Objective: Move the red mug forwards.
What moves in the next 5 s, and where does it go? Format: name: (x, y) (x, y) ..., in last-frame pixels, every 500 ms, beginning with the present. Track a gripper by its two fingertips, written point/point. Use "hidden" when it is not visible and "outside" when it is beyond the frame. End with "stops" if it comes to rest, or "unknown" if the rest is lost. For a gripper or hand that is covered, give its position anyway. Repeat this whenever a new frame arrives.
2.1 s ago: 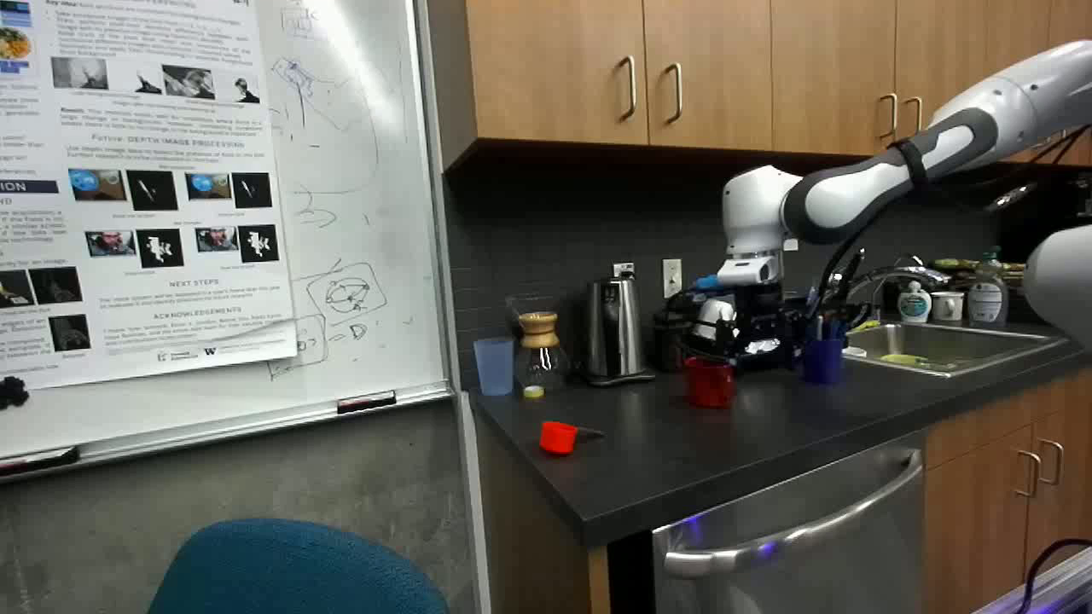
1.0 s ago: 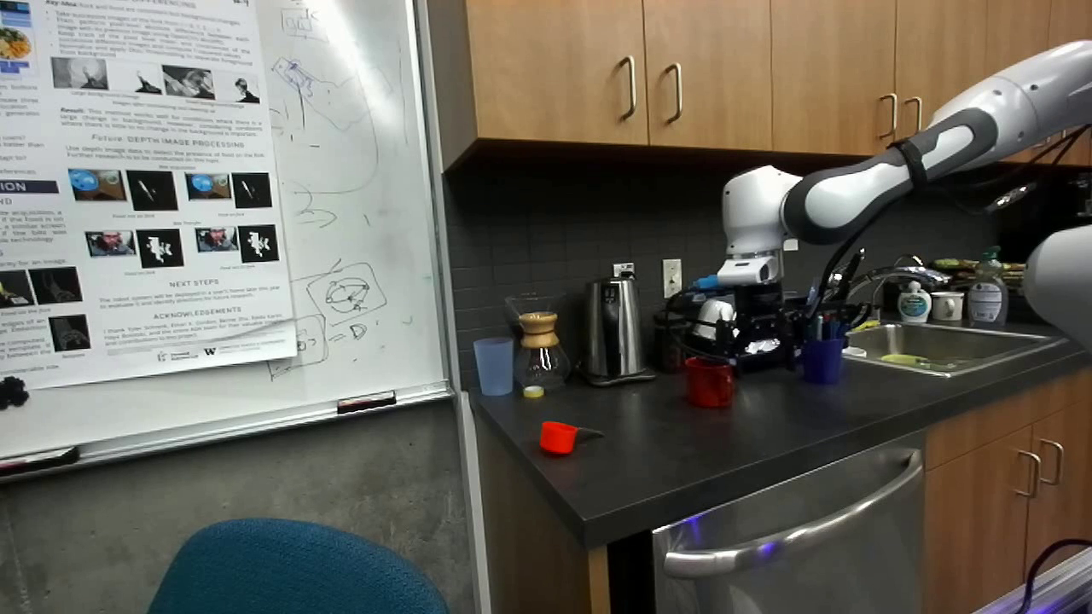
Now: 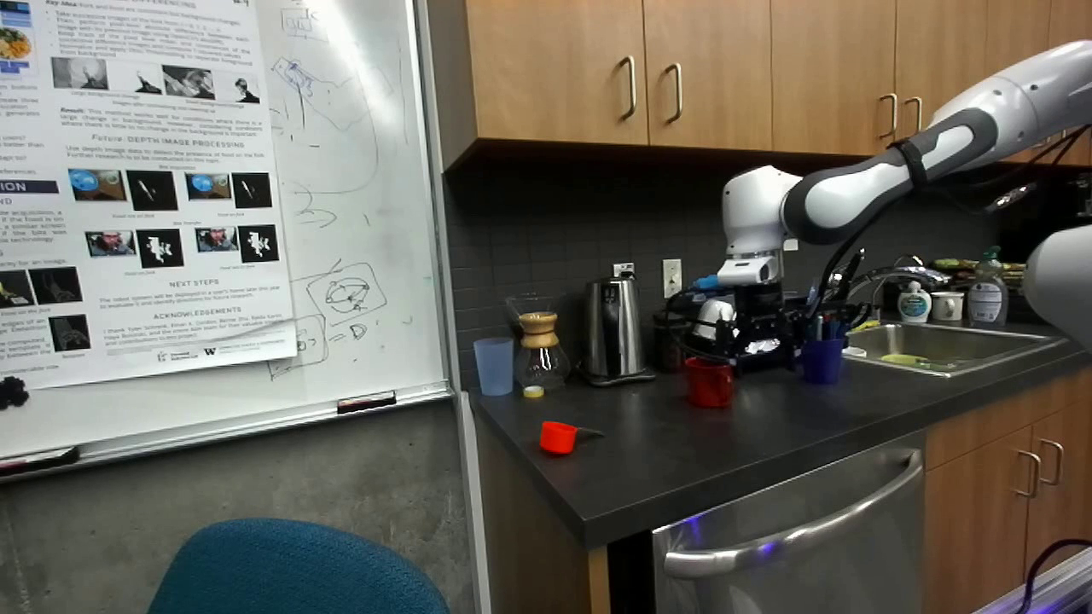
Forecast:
gripper: (740, 377)/(788, 371) (740, 377)/(788, 371) (734, 374)/(781, 368) (733, 359)/(775, 352) (733, 355)/(772, 346) (733, 355)/(772, 347) (724, 358)/(759, 351) (708, 363)/(737, 353) (696, 374)/(720, 360) (686, 366)/(709, 352) (684, 375)/(707, 360)

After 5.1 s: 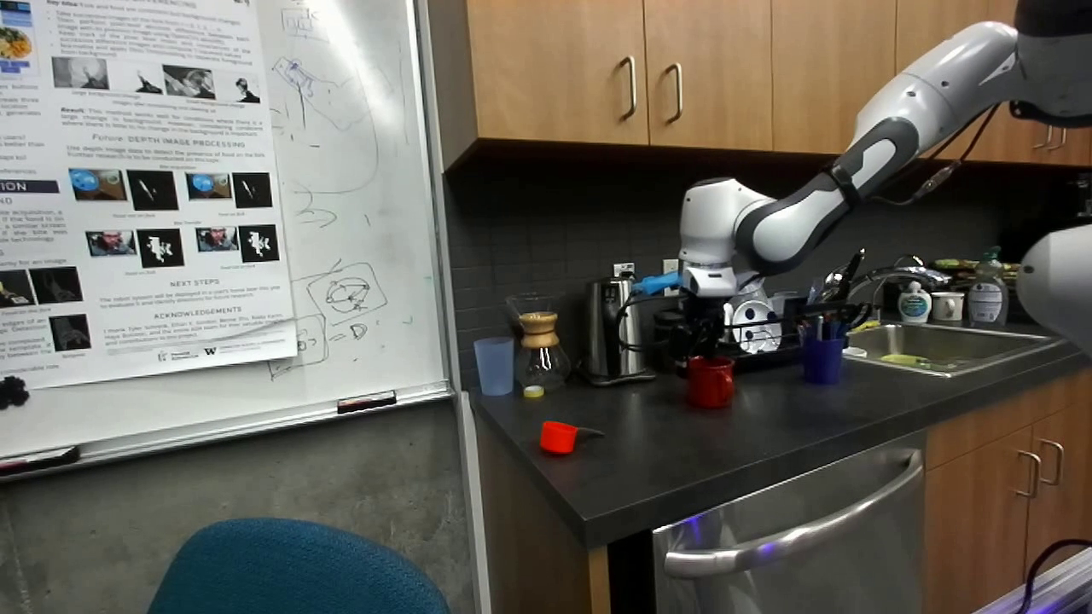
red mug: (710, 382) (710, 382) (712, 380) (719, 376) (738, 371) (753, 379) (752, 390) (744, 398) (743, 403) stops
gripper: (684, 376)/(707, 361) (686, 382)/(708, 369) (693, 384)/(702, 379) (702, 373)/(704, 372) (721, 366)/(724, 365) (735, 378)/(737, 376) (731, 387)/(733, 385) (723, 393)/(729, 389) (715, 397)/(734, 385) (705, 366)/(731, 351) (730, 331)/(759, 316)

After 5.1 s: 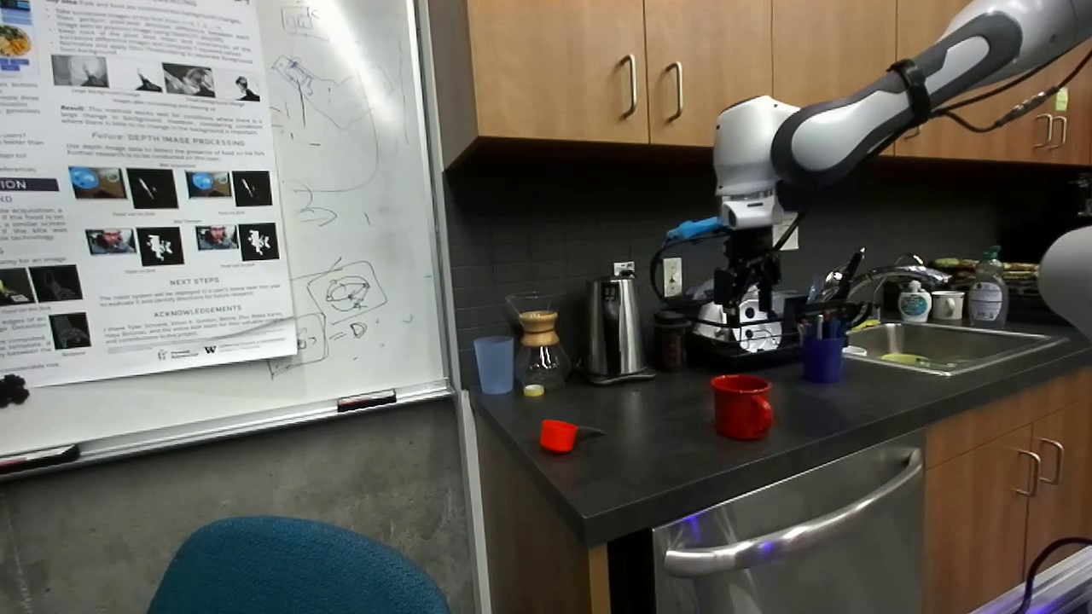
gripper: (734, 328)/(764, 313) (749, 320)/(780, 308) (754, 329)/(782, 314) (755, 330)/(782, 315) (761, 325)/(789, 311) (763, 324)/(792, 312) (764, 324)/(794, 313) (760, 323)/(788, 311) (766, 334)/(791, 321) (768, 366)/(786, 352) (762, 375)/(777, 360)

